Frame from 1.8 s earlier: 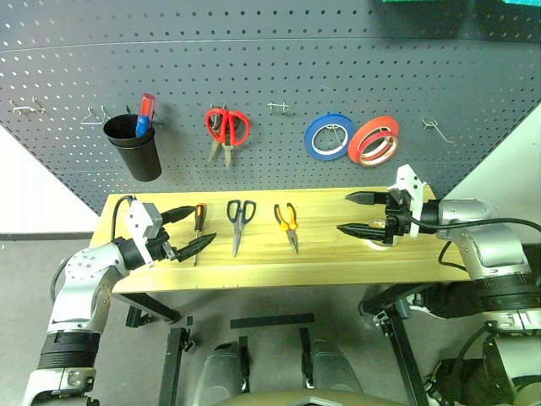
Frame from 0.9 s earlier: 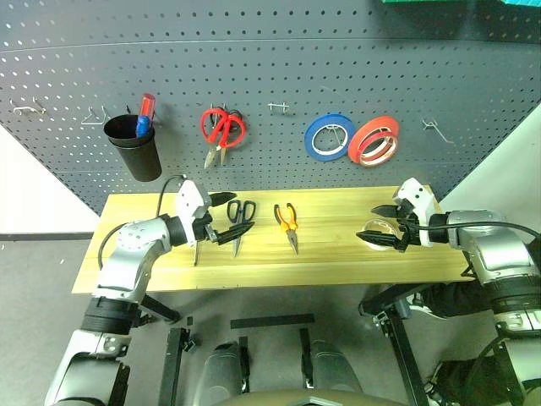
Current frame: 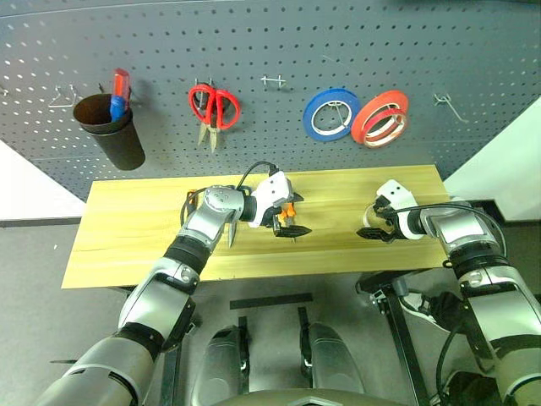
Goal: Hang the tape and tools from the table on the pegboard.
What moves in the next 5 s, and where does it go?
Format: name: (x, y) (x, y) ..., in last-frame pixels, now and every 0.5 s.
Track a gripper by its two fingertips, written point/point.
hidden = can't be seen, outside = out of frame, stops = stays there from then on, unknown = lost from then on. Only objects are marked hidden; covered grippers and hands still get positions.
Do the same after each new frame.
white tape roll: (381, 218) (381, 213) (383, 212) (391, 200) (411, 172) (420, 154) (429, 136) (435, 120) (429, 115) stops
left gripper: (304, 200)/(313, 230) (309, 195)/(318, 227) (306, 193)/(315, 226) (296, 186)/(305, 222) (277, 170)/(285, 211) (285, 152)/(295, 192) (292, 134)/(305, 174) (294, 123)/(310, 163) (270, 144)/(287, 181) (242, 169)/(258, 203) (212, 178)/(227, 212)
right gripper: (373, 211)/(356, 232) (368, 209)/(355, 230) (370, 214)/(365, 226) (380, 207)/(376, 214) (401, 184)/(392, 190) (409, 164)/(402, 169) (418, 143)/(412, 147) (428, 124)/(417, 131) (411, 153)/(390, 169) (365, 183)/(342, 198) (318, 189)/(298, 201)

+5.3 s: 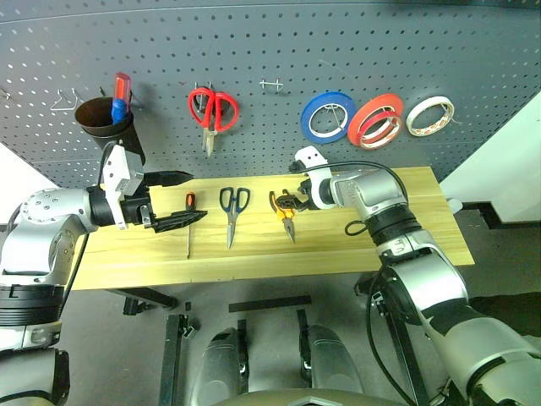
white tape roll: (430, 116) (436, 108) (443, 98) (449, 93) (448, 92) (452, 94) (451, 101) (442, 113) (433, 120) (420, 122) (412, 124)
orange-handled pliers: (284, 214) (283, 210) (283, 204) (281, 202) (280, 204) (281, 199) (286, 152) (290, 83) (296, 26) (287, 19) (275, 25)
blue-handled scissors: (233, 212) (232, 208) (230, 203) (230, 200) (229, 200) (231, 200) (234, 203) (236, 209) (236, 215) (230, 217) (226, 219)
black and orange screwdriver: (189, 222) (187, 218) (184, 213) (183, 210) (183, 210) (185, 209) (189, 211) (192, 216) (192, 222) (186, 226) (183, 229)
left gripper: (194, 176)/(209, 212) (198, 179)/(211, 214) (205, 181)/(218, 215) (209, 183)/(222, 217) (206, 187)/(219, 221) (202, 186)/(215, 221) (191, 173)/(207, 209) (185, 157)/(203, 195) (182, 132)/(202, 171) (186, 103)/(209, 142) (189, 87)/(214, 125)
right gripper: (292, 189)/(275, 201) (289, 188)/(271, 200) (287, 188)/(269, 200) (284, 190)/(266, 202) (283, 198)/(269, 207) (284, 198)/(276, 204) (287, 153)/(280, 158) (287, 86)/(279, 91) (290, 26)/(280, 30) (280, 19)/(271, 22) (268, 26)/(257, 29)

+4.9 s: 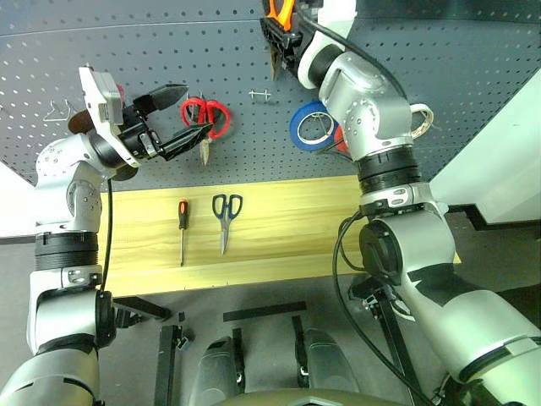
white tape roll: (412, 124) (412, 124) (410, 124) (410, 126) (419, 132) (432, 138) (434, 138) (439, 132) (445, 125) (440, 119) (439, 117)
orange-handled pliers: (278, 19) (264, 52) (261, 100) (261, 102) (271, 105) (286, 107) (288, 106) (289, 99) (290, 91) (283, 87) (281, 85)
blue-handled scissors: (226, 219) (227, 220) (226, 220) (227, 221) (233, 222) (243, 221) (244, 220) (243, 217) (243, 213) (239, 211) (235, 210)
black and orange screwdriver: (183, 228) (183, 229) (183, 230) (184, 231) (191, 230) (201, 227) (202, 226) (201, 224) (200, 221) (195, 219) (194, 218)
left gripper: (189, 86)/(214, 124) (188, 90)/(213, 127) (187, 91)/(212, 128) (182, 105)/(206, 140) (172, 148)/(195, 178) (179, 189)/(206, 208) (204, 206)/(240, 208) (215, 207)/(245, 209) (227, 209)/(250, 209) (234, 213)/(243, 213) (231, 217)/(237, 217)
right gripper: (270, 18)/(260, 20) (260, 60)/(248, 62) (276, 61)/(238, 69) (293, 66)/(258, 83) (310, 137)/(291, 167) (304, 178)/(296, 209) (324, 180)/(324, 215) (328, 176)/(328, 210) (331, 172)/(331, 206) stops

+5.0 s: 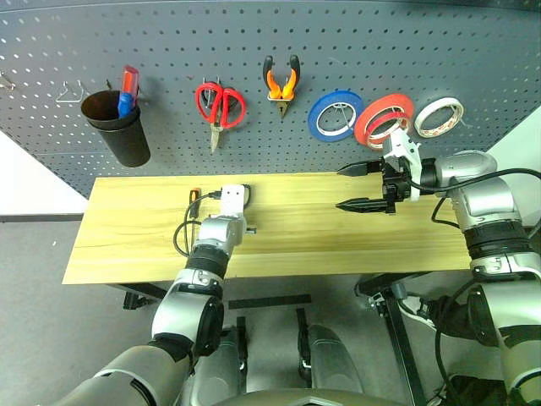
white tape roll: (439, 117) (443, 117) (447, 118) (447, 121) (445, 125) hidden hidden hidden (437, 129) (438, 129) (440, 124)
orange-handled pliers: (281, 85) (285, 84) (288, 84) (290, 87) (291, 93) (289, 98) (291, 98) (286, 98) (287, 99) (287, 98) (287, 91)
blue-handled scissors: (235, 210) (229, 201) (229, 196) (219, 165) (216, 136) (232, 129) (233, 122) (229, 126) (231, 128) (231, 128) (225, 124)
left gripper: (231, 217)/(237, 217) (222, 215)/(228, 216) (217, 213)/(224, 217) (208, 190)/(217, 195) (207, 163)/(217, 168) (223, 154)/(232, 157) (225, 145)/(234, 147) (194, 158)/(233, 161) (156, 190)/(196, 191) (167, 199)/(203, 198) (173, 203)/(204, 201)
right gripper: (336, 172)/(335, 206) (340, 166)/(338, 201) (341, 157)/(339, 192) (344, 121)/(343, 159) (350, 96)/(349, 138) (354, 90)/(352, 132) (356, 93)/(352, 135) (350, 103)/(346, 143) (323, 145)/(322, 178) (298, 172)/(298, 202) (287, 178)/(285, 210)

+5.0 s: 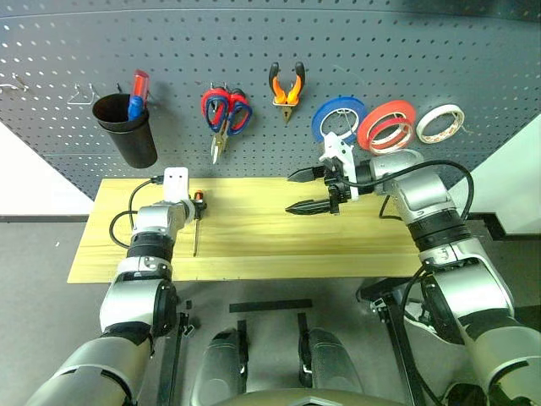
white tape roll: (440, 124) (446, 112) (447, 110) (451, 105) (451, 116) (450, 127) hidden hidden hidden hidden (431, 139)
orange-handled pliers: (287, 91) (285, 78) (285, 76) (284, 70) (290, 81) (295, 91) (295, 95) (294, 96) (292, 97) (286, 97) (287, 108)
blue-handled scissors: (225, 124) (218, 113) (220, 111) (218, 106) (225, 114) (232, 122) (233, 125) (233, 126) (232, 127) (226, 128) (230, 138)
black and orange screwdriver: (197, 220) (193, 214) (188, 213) (183, 211) (180, 165) (178, 118) (160, 106) (146, 104) (131, 101) (128, 104) (139, 114)
left gripper: (173, 203)/(204, 201) (178, 205)/(203, 204) (182, 206)/(191, 206) (179, 201)/(189, 201) (175, 159)/(189, 161) (172, 118)/(188, 121) (145, 91)/(167, 95) (120, 73)/(147, 77) (95, 55)/(128, 59) (113, 70)/(157, 91) (197, 189)/(213, 219)
right gripper: (287, 178)/(285, 210) (286, 175)/(281, 206) (298, 178)/(294, 208) (302, 167)/(300, 199) (311, 139)/(310, 173) (320, 111)/(320, 148) (325, 92)/(324, 131) (330, 84)/(327, 123) (334, 75)/(330, 115) (338, 97)/(336, 134) (334, 174)/(330, 206)

